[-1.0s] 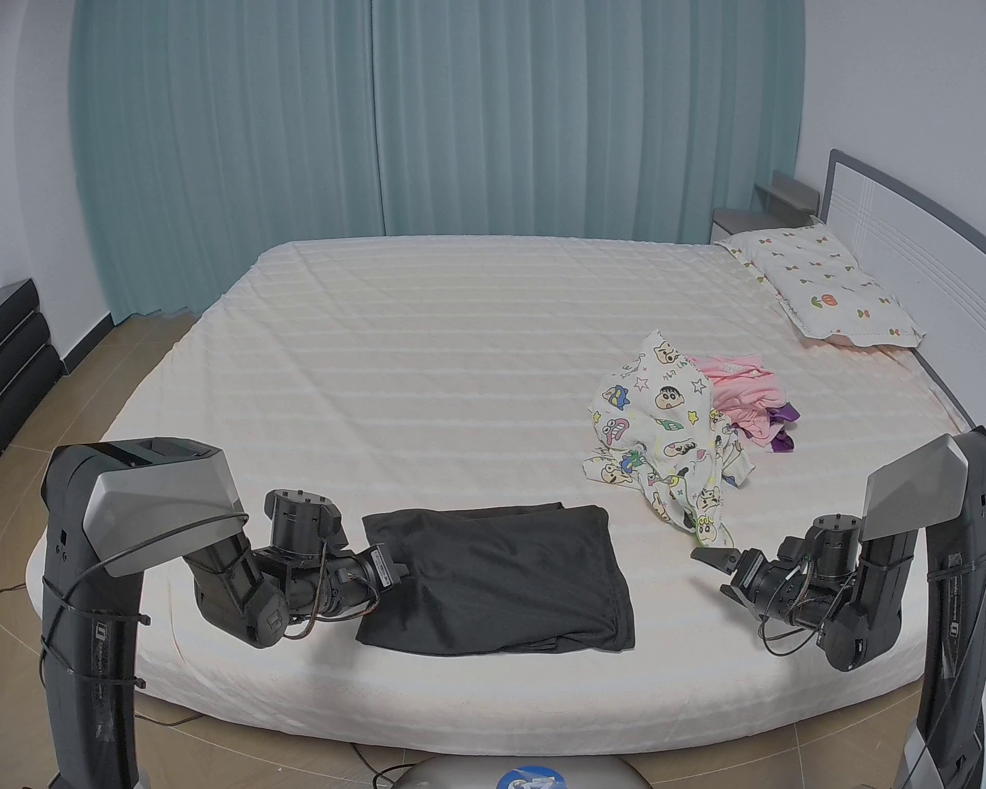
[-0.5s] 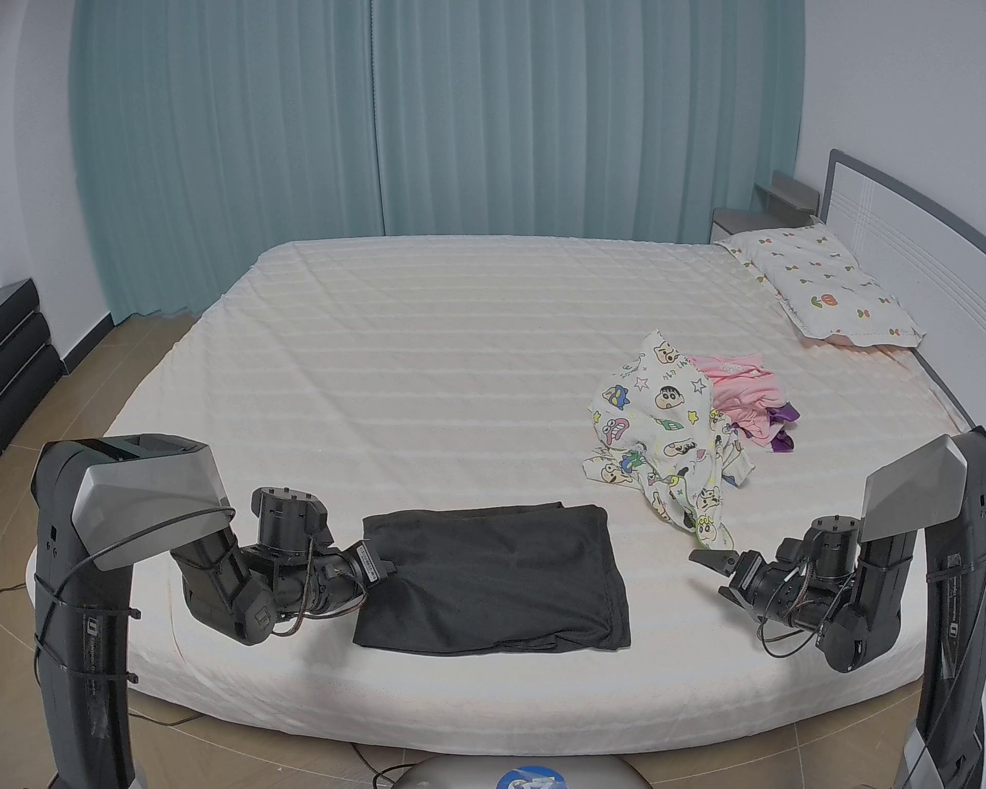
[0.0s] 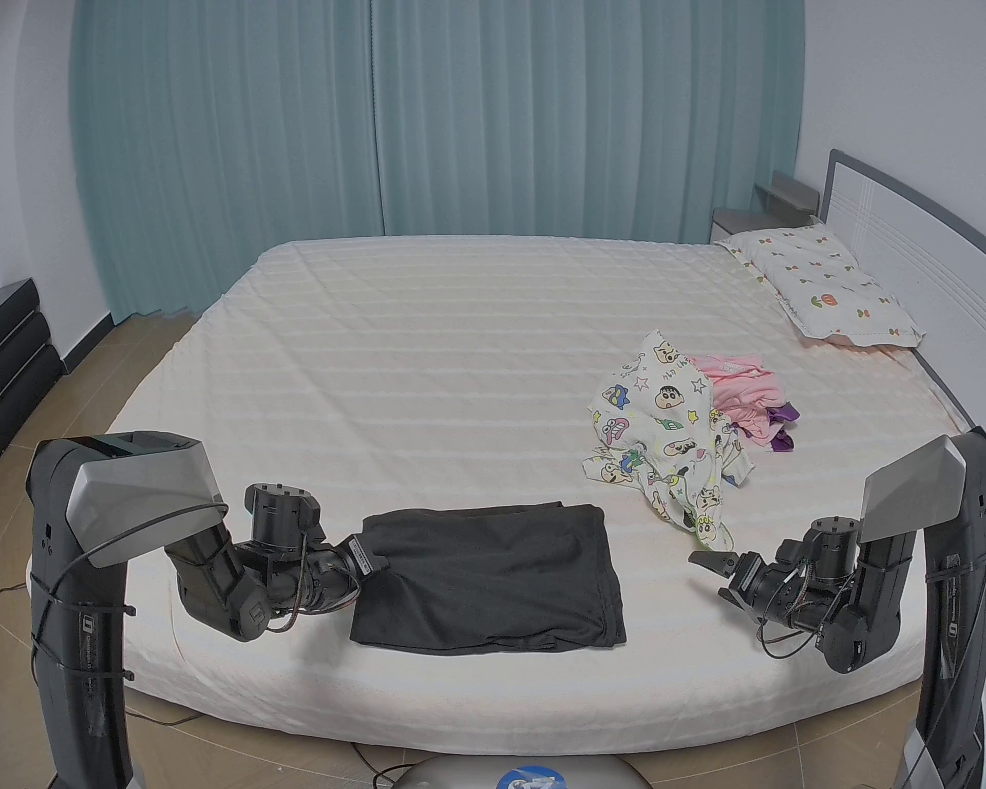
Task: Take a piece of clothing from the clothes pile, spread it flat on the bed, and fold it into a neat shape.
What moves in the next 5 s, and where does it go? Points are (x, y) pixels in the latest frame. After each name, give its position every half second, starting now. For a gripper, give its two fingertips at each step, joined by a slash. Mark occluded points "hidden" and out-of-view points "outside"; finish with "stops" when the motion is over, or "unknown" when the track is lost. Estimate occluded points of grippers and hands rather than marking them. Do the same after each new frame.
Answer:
black folded garment: (491, 581) (488, 583) (485, 585) (482, 587) (476, 592) (481, 598) (482, 601) (482, 601) (491, 601) stops
robot's left gripper: (382, 562)/(386, 560) (378, 557)/(382, 555) (373, 558)/(376, 555) (366, 565)/(369, 562) (360, 569)/(364, 566) (353, 583)/(371, 569) (324, 579)/(368, 540) (305, 561)/(345, 519) stops
robot's right gripper: (694, 552)/(722, 586) (694, 552)/(722, 586) (694, 552)/(722, 586) (694, 553)/(722, 586) (693, 554)/(722, 588) (692, 555)/(721, 588) (616, 583)/(658, 605) (580, 626)/(618, 631) (614, 640)/(618, 640) (588, 587)/(640, 592) (568, 512)/(616, 536)

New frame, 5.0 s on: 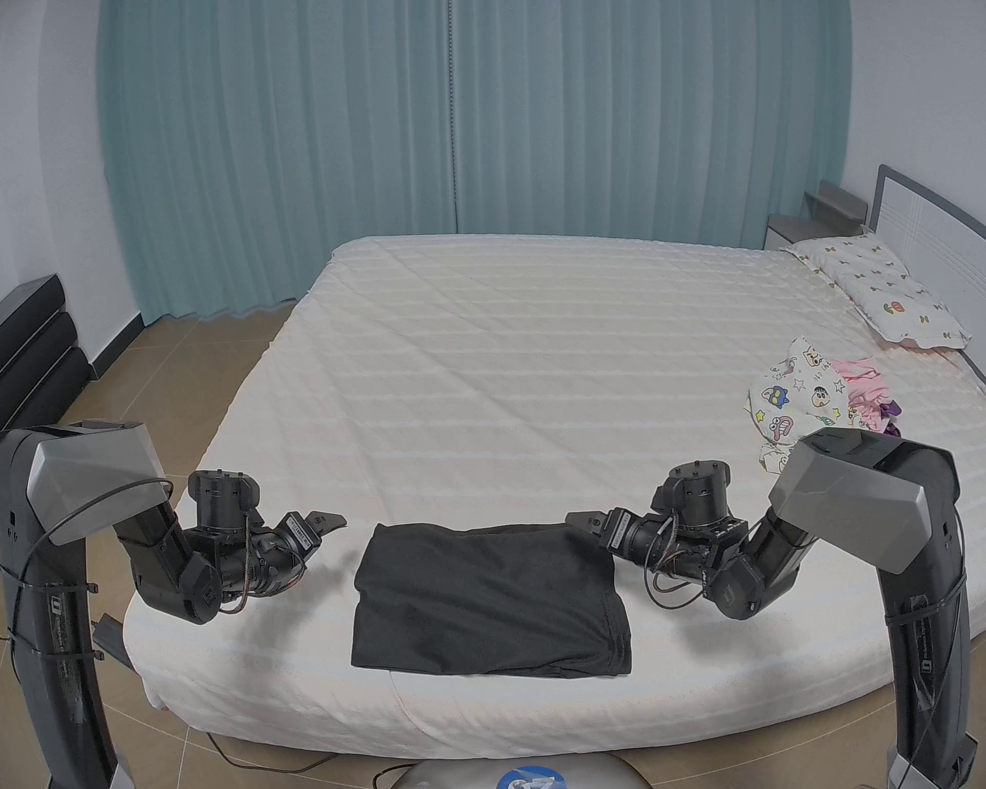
robot's left gripper: (306, 564)/(345, 521) (306, 564)/(345, 522) (306, 565)/(345, 522) (306, 565)/(344, 522) (279, 511)/(322, 465) (200, 450)/(248, 400) (73, 428)/(121, 387) outside outside outside/(41, 643) (47, 658)/(118, 696)
robot's right gripper: (568, 512)/(616, 536) (589, 514)/(591, 516) (599, 503)/(601, 505) (593, 484)/(635, 516) (678, 455)/(720, 491) (803, 416)/(845, 443) (925, 456)/(959, 459) outside (975, 645)/outside (912, 692)/(969, 626) (912, 675)/(963, 630)

